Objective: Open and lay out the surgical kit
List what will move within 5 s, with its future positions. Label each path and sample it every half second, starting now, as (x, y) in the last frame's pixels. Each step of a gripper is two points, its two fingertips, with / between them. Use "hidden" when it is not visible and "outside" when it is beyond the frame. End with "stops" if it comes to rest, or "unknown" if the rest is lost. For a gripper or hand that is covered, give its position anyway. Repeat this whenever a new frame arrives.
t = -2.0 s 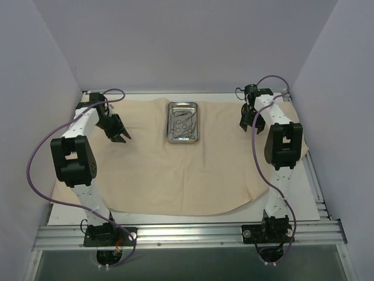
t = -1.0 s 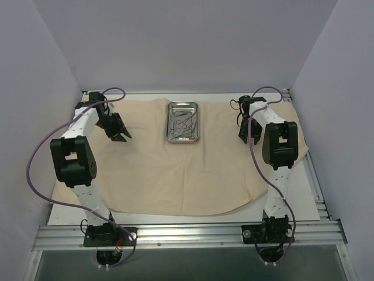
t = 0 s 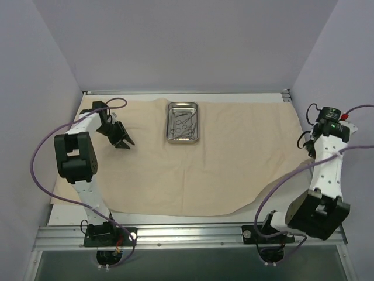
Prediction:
beige cloth wrap: (179, 155) (187, 158) stops
robot's left gripper: (130, 147)/(134, 144) (129, 147)/(133, 142) (117, 149)/(126, 145) (117, 155)/(125, 152) (120, 161)/(127, 156) (116, 161)/(123, 156) (115, 159)/(123, 155) (115, 159)/(123, 154) (118, 141)/(127, 136) (134, 134)/(143, 129) (135, 137)/(144, 133)
robot's right gripper: (313, 156)/(315, 158) (294, 153)/(311, 167) (259, 134)/(279, 139) (253, 130)/(272, 133) (253, 122)/(271, 125) (250, 123)/(269, 126) (246, 126)/(264, 132) (255, 127)/(273, 134) (239, 122)/(259, 126) (204, 113)/(220, 116) (195, 126)/(205, 128)

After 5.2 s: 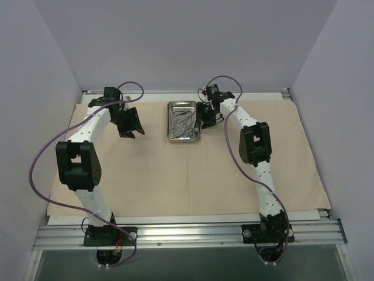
steel instrument tray: (183, 121) (184, 123) (171, 130) (156, 140) (149, 150) (143, 161) (139, 169) (138, 173) stops
thin steel tweezers: (182, 112) (182, 113) (165, 121) (145, 132) (135, 145) (129, 159) (124, 167) stops
ring-handled steel forceps: (187, 126) (188, 127) (176, 133) (162, 141) (155, 151) (150, 162) (146, 169) (146, 173) stops
robot's left gripper: (135, 137)/(144, 133) (136, 137)/(144, 133) (129, 136)/(138, 131) (111, 129)/(120, 124) (120, 131)/(131, 129) (125, 140)/(134, 138) (119, 140)/(129, 138) (120, 155)/(128, 153) (121, 163)/(127, 162) (121, 168)/(127, 166) (123, 171)/(128, 170)
robot's right gripper: (195, 127)/(202, 128) (198, 123)/(199, 123) (190, 121)/(192, 121) (170, 133)/(171, 132) (160, 144)/(161, 143) (157, 151)/(158, 150) (150, 159)/(151, 158) (148, 161)/(154, 156) (159, 138)/(167, 134) (166, 142)/(174, 139) (170, 142)/(178, 139)

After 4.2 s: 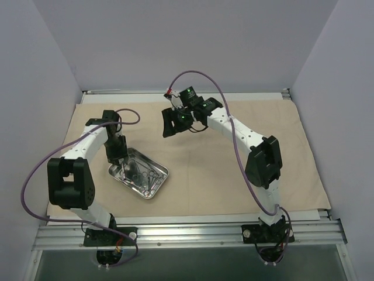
thin steel tweezers: (123, 170) (124, 170) (124, 169) (135, 155) (144, 146) (146, 145) (147, 145) (148, 145) (178, 138) hidden hidden
robot's left gripper: (120, 165)/(127, 164) (122, 170)/(128, 168) (126, 170)/(126, 170) (138, 152)/(138, 152) (145, 144)/(145, 144) (147, 143)/(147, 143) (148, 144)/(148, 144) (149, 144)/(149, 144) (141, 146)/(148, 141) (138, 154)/(145, 150) (137, 152)/(143, 148)
robot's right gripper: (164, 137)/(172, 133) (168, 141)/(176, 138) (170, 142)/(178, 139) (160, 143)/(168, 140) (149, 148)/(155, 146) (149, 150)/(154, 149) (146, 149)/(151, 148) (148, 151)/(149, 150) (173, 150)/(175, 149) (254, 135)/(256, 135) (275, 143)/(277, 143)

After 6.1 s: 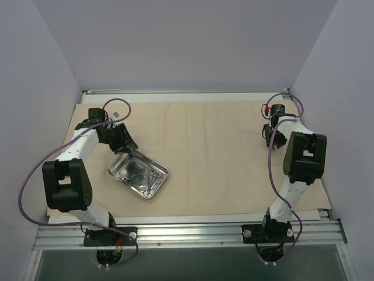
robot's left gripper: (131, 151)/(137, 147) (131, 157)/(138, 153) (134, 161)/(141, 159) (135, 170)/(142, 168) (141, 172)/(146, 170) (145, 176)/(154, 173) (148, 182)/(158, 180) (153, 184)/(154, 183) (145, 169)/(145, 169) (141, 168)/(149, 165) (147, 174)/(154, 171)
robot's right gripper: (272, 148)/(278, 147) (236, 115)/(244, 115) (221, 124)/(229, 125) (217, 126)/(225, 126) (216, 129)/(223, 129) (213, 131)/(220, 131) (210, 133)/(217, 133) (210, 134)/(217, 134) (195, 132)/(202, 131) (186, 135)/(193, 134) (192, 143)/(199, 141)

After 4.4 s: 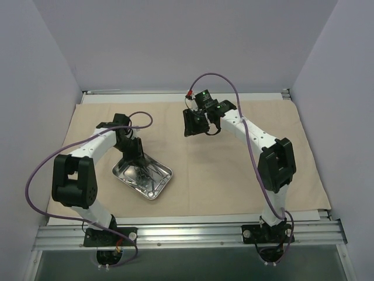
ring-handled steel forceps: (147, 174) (147, 174) (147, 174) (147, 174) (145, 163) (150, 144) (162, 131) (168, 133) (174, 126) (176, 122) (175, 126)
robot's left gripper: (143, 167)/(147, 165) (146, 174)/(153, 170) (148, 178)/(152, 175) (148, 177)/(148, 177) (143, 168)/(143, 168) (150, 152)/(150, 152) (163, 138)/(163, 138) (170, 141)/(170, 141) (164, 143)/(170, 141) (172, 139)/(174, 139) (172, 142)/(172, 142)
robot's right gripper: (186, 135)/(193, 133) (191, 143)/(198, 142) (194, 144)/(202, 142) (201, 139)/(208, 137) (199, 135)/(206, 133) (180, 130)/(186, 129) (166, 127)/(173, 128) (167, 128)/(169, 128) (175, 126)/(177, 127) (175, 115)/(176, 116) (184, 121)/(192, 120)

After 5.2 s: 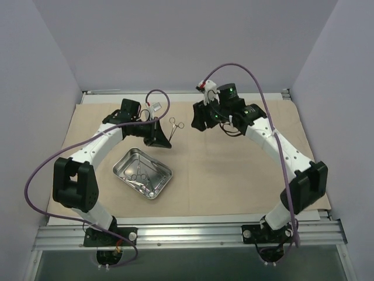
ring-handled steel forceps: (174, 129) hidden hidden hidden hidden (219, 152) (252, 149) (257, 145) (259, 145) (259, 145) hidden
robot's left gripper: (171, 146)/(171, 146) (179, 158)/(179, 158) (184, 171)/(184, 171) (183, 172)/(183, 172) (183, 172)/(183, 172) (150, 148)/(155, 146) (146, 149)/(151, 147) (145, 152)/(150, 148) (145, 153)/(149, 149) (143, 155)/(148, 152) (136, 170)/(143, 167)
robot's right gripper: (192, 125)/(200, 119) (197, 151)/(195, 134) (192, 158)/(187, 144) (190, 163)/(185, 153) (193, 162)/(191, 158) (209, 155)/(210, 151) (248, 149)/(251, 148) (255, 146)/(259, 145) (257, 146)/(261, 146) (254, 138)/(262, 138) (190, 129)/(198, 125)

